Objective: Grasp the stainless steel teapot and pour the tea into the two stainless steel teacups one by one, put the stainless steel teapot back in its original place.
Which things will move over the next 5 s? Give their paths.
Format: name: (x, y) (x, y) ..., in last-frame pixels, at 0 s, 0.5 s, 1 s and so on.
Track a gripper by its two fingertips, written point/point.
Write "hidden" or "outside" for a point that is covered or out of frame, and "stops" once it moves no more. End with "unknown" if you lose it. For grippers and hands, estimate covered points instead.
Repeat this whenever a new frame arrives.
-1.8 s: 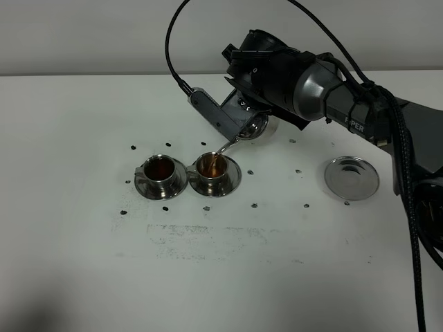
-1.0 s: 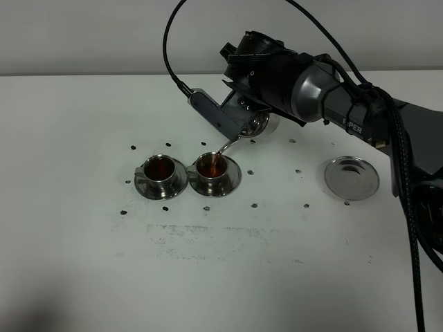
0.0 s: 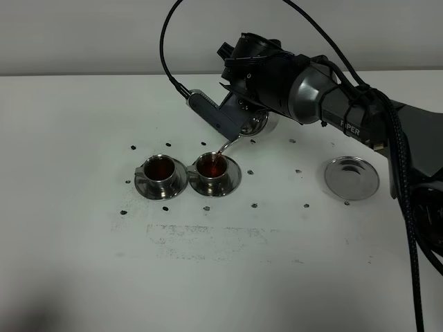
stainless steel teapot: (257, 116) (256, 115) (255, 114) (254, 113) (251, 114) (250, 105) (263, 107) (269, 135) (267, 154) (280, 147) (321, 150)
black robot gripper: (276, 104)/(280, 99) (275, 103)/(279, 97) (273, 101)/(277, 95) (272, 100)/(276, 94) (271, 101)/(276, 95) (275, 106)/(279, 100) (289, 123)/(295, 118) (290, 157)/(296, 153) (286, 175)/(292, 171) (299, 169)/(305, 165) (340, 175)/(346, 171)

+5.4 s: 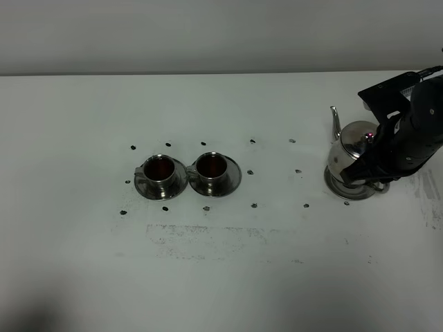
stainless steel teapot: (354, 153) (354, 161) stops
black robot gripper: (372, 179)/(379, 175) (371, 187)/(378, 183) (370, 190)/(377, 185) (375, 175)/(391, 166) (416, 136)/(432, 130) outside outside outside outside outside outside

